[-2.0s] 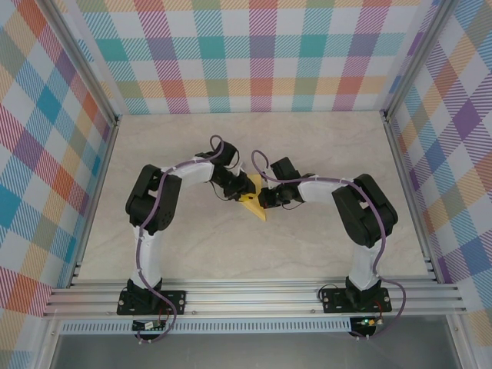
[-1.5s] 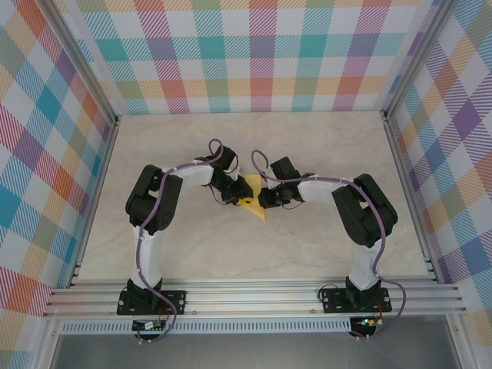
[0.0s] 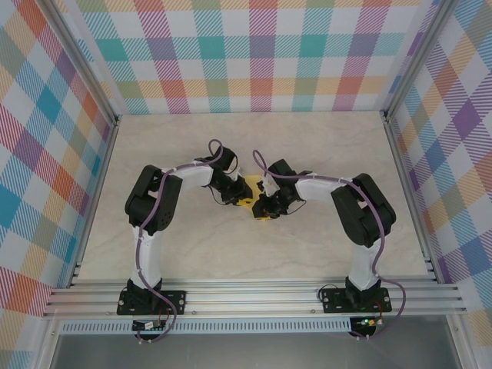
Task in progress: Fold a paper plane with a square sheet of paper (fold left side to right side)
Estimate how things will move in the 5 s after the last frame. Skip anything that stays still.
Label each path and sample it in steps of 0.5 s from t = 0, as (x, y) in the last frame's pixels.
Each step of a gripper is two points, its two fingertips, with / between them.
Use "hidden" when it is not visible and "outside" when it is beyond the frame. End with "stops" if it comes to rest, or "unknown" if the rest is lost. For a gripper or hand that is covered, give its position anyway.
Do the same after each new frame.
robot's left gripper: (249, 203)/(252, 201) (249, 203)/(252, 201) (249, 203)/(252, 201) (249, 203)/(252, 201) (249, 203)/(252, 201) (247, 202)/(250, 200) (257, 208)/(259, 208) (256, 213)/(257, 212) (254, 212)/(255, 211) (241, 200)/(242, 200) (224, 187)/(229, 185)
robot's right gripper: (253, 218)/(257, 218) (255, 220)/(258, 220) (261, 227)/(263, 227) (255, 213)/(255, 213) (260, 220)/(260, 220) (261, 221)/(261, 221) stops

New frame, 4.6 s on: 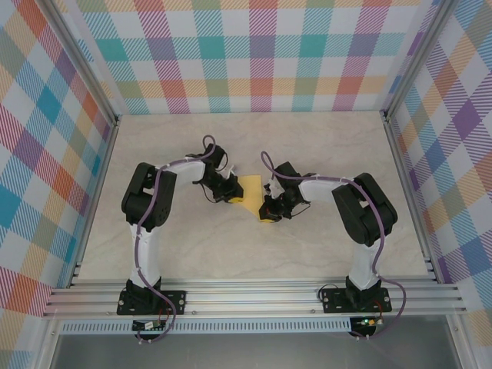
robot's left gripper: (241, 199)/(242, 199) (221, 184)/(227, 181) (231, 198)/(238, 193) (238, 201)/(246, 196) (245, 198)/(249, 195) (245, 198)/(248, 196) (244, 199)/(248, 196) (245, 193)/(249, 191) (246, 192)/(250, 189) (238, 193)/(246, 188) (227, 185)/(237, 178)
robot's right gripper: (261, 221)/(261, 221) (262, 220)/(265, 221) (257, 205)/(262, 206) (262, 207)/(267, 207) (264, 206)/(272, 206) (255, 210)/(265, 207) (254, 215)/(263, 210) (253, 212)/(263, 207) (255, 211)/(262, 207) (258, 212)/(259, 211) (257, 213)/(259, 212)

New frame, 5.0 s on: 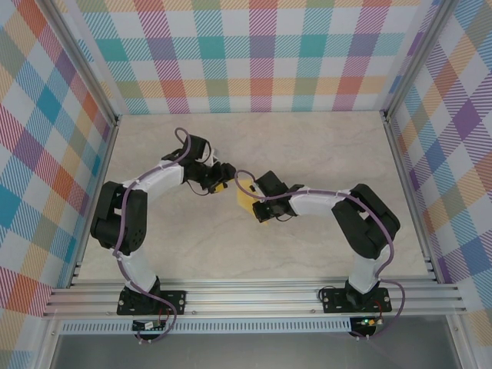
robot's left gripper: (227, 185)/(237, 179) (239, 196)/(245, 192) (249, 201)/(254, 198) (249, 202)/(256, 198) (249, 202)/(257, 197) (249, 202)/(257, 197) (249, 202)/(257, 197) (237, 197)/(247, 191) (242, 201)/(247, 199) (250, 207)/(253, 206) (252, 212)/(255, 211)
robot's right gripper: (257, 213)/(259, 212) (258, 213)/(259, 212) (258, 213)/(260, 212) (257, 212)/(260, 211) (259, 211)/(261, 211) (260, 212)/(261, 212) (261, 213)/(266, 213) (265, 210)/(269, 209) (261, 219)/(263, 219) stops

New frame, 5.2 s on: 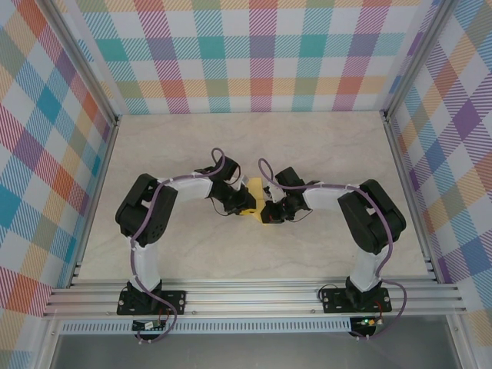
robot's left gripper: (254, 212)/(256, 211) (254, 214)/(256, 213) (252, 212)/(253, 212) (237, 204)/(238, 203) (228, 194)/(230, 193) (246, 205)/(248, 204) stops
robot's right gripper: (262, 222)/(262, 222) (262, 222)/(262, 222) (262, 222)/(262, 222) (262, 220)/(262, 220) (262, 220)/(262, 220) (262, 220)/(262, 220) (262, 218)/(262, 218) (250, 207)/(250, 207) (252, 213)/(252, 213) stops

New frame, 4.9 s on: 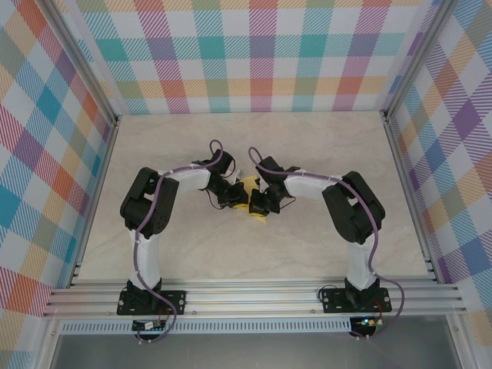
robot's left gripper: (246, 205)/(247, 205) (246, 205)/(247, 205) (247, 206)/(247, 205) (247, 206)/(247, 205) (246, 202)/(251, 201) (236, 193)/(245, 189) (237, 203)/(245, 199) (240, 198)/(244, 196) (242, 192)/(246, 190) stops
robot's right gripper: (251, 214)/(251, 214) (252, 216)/(252, 216) (257, 219)/(257, 219) (264, 223)/(264, 223) (274, 225)/(274, 225) (260, 204)/(268, 204) (262, 203)/(270, 203) (258, 209)/(267, 207) (251, 213)/(261, 209) stops

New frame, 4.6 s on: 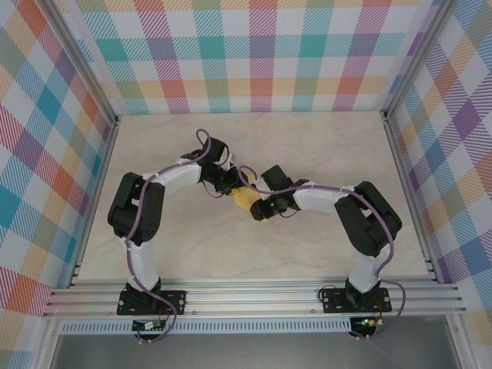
robot's left gripper: (242, 189)/(248, 186) (243, 188)/(245, 187) (241, 189)/(242, 189) (240, 189)/(242, 188) (239, 189)/(241, 188) (240, 188)/(241, 188) (238, 188)/(239, 187) (235, 188)/(240, 185) (227, 181)/(237, 175) (224, 187)/(235, 181) (223, 200)/(233, 194)

